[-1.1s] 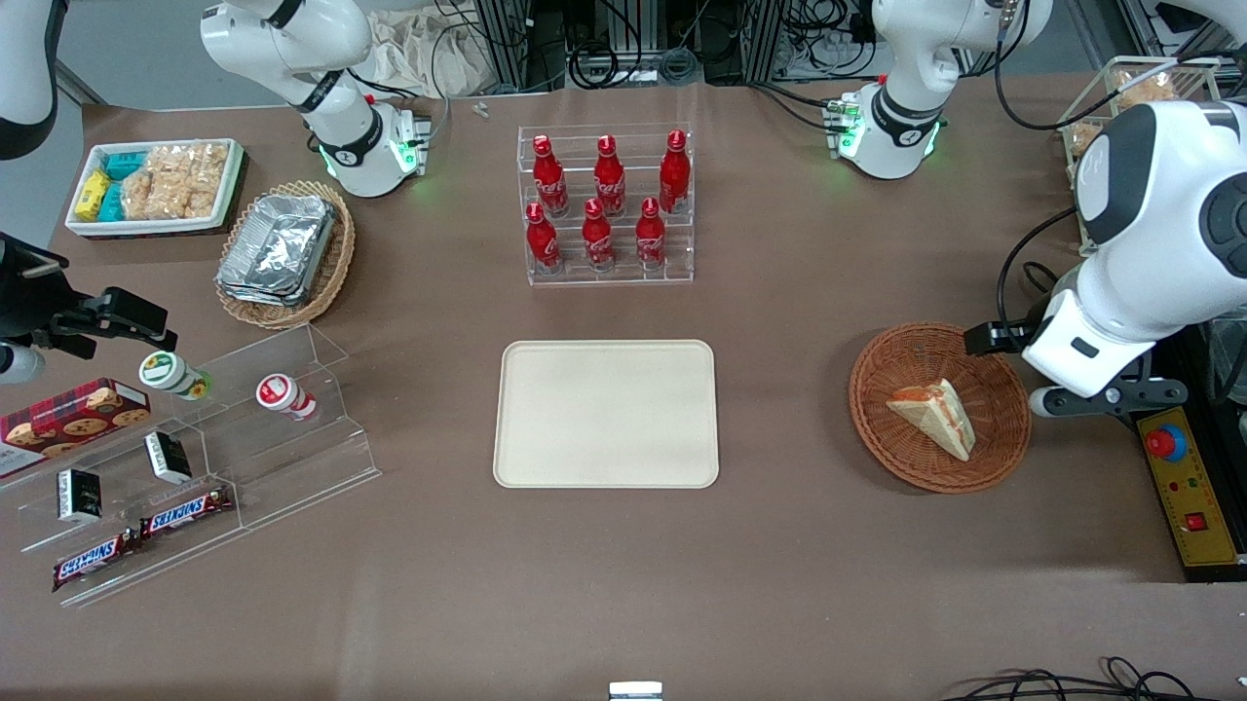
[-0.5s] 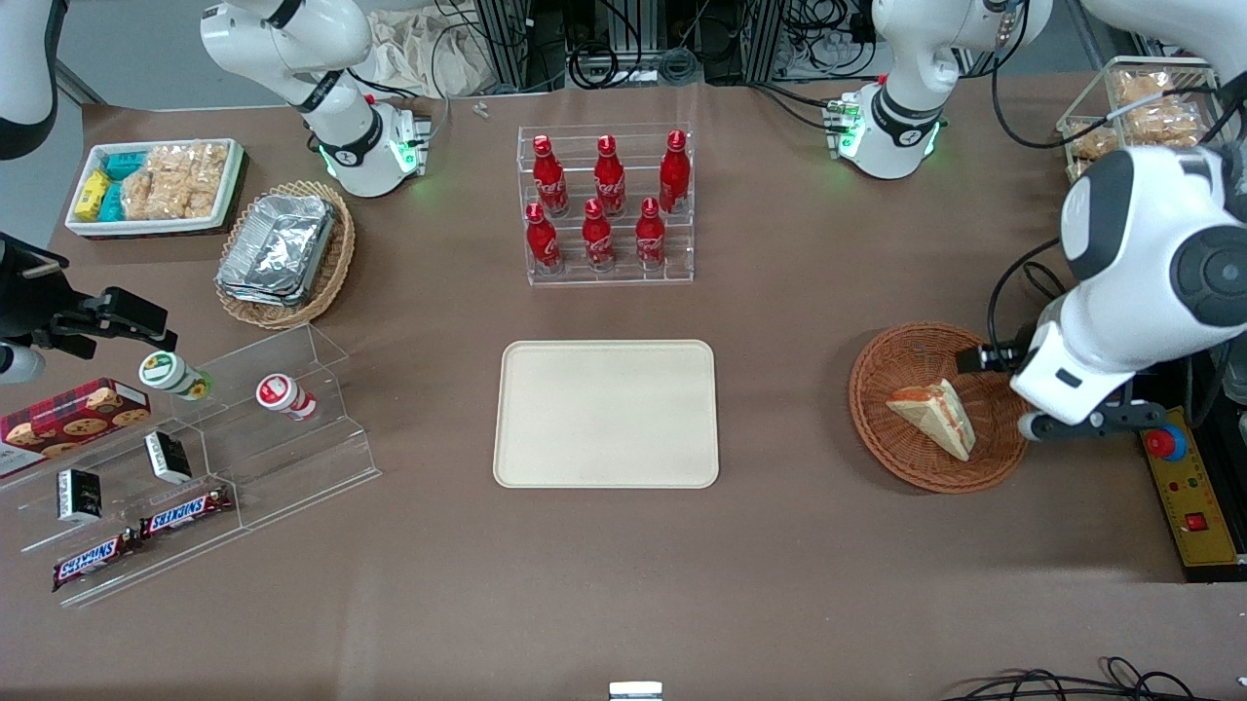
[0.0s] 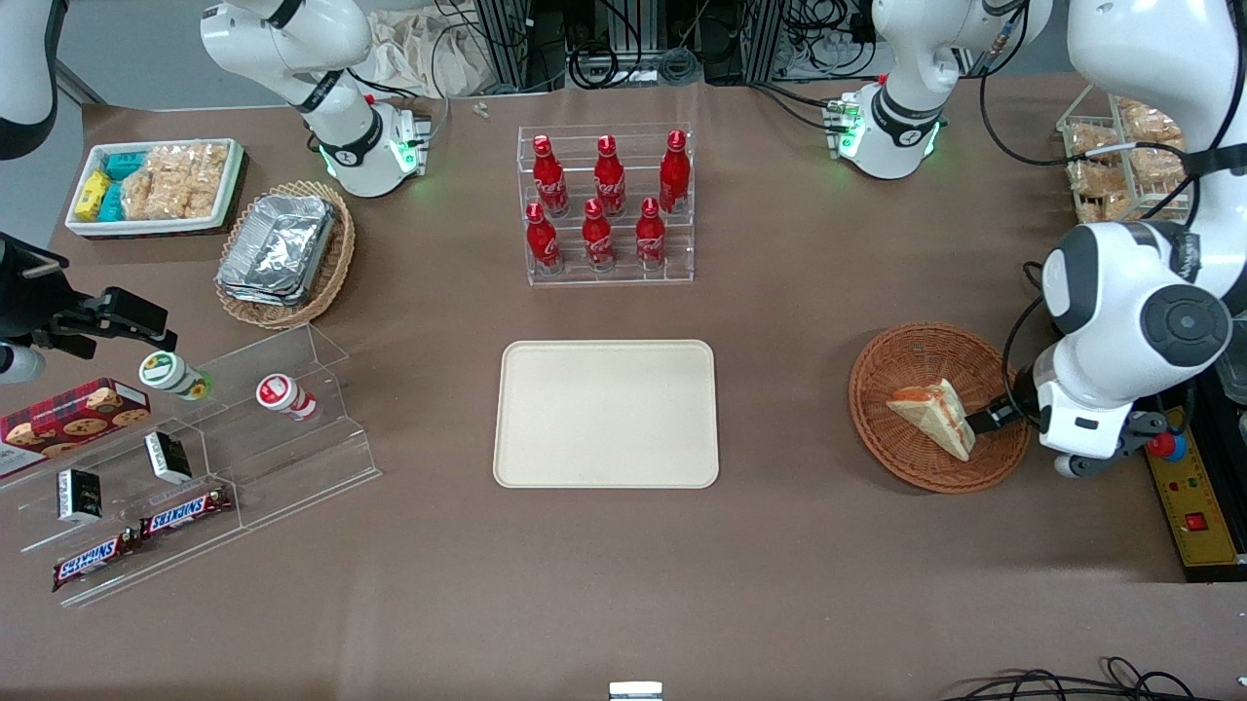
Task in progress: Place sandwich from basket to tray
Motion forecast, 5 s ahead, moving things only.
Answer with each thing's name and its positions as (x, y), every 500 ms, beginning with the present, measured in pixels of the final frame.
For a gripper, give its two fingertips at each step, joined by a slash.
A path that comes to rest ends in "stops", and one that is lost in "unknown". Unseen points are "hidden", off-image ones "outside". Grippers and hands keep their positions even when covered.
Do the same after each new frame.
triangular sandwich: (937, 415) (937, 415) (941, 409) (938, 414) (898, 416) (825, 408) (746, 407) (687, 416) (686, 419) hidden (688, 413)
gripper: (983, 430)/(1033, 398) (957, 436)/(993, 394) (943, 418)/(973, 378) (939, 417)/(951, 399) (957, 414)/(963, 405) (872, 394)/(882, 387) (729, 387)/(740, 385) (691, 399)/(700, 398) (685, 407)/(709, 404) (671, 419)/(725, 411) (774, 410)/(836, 393)

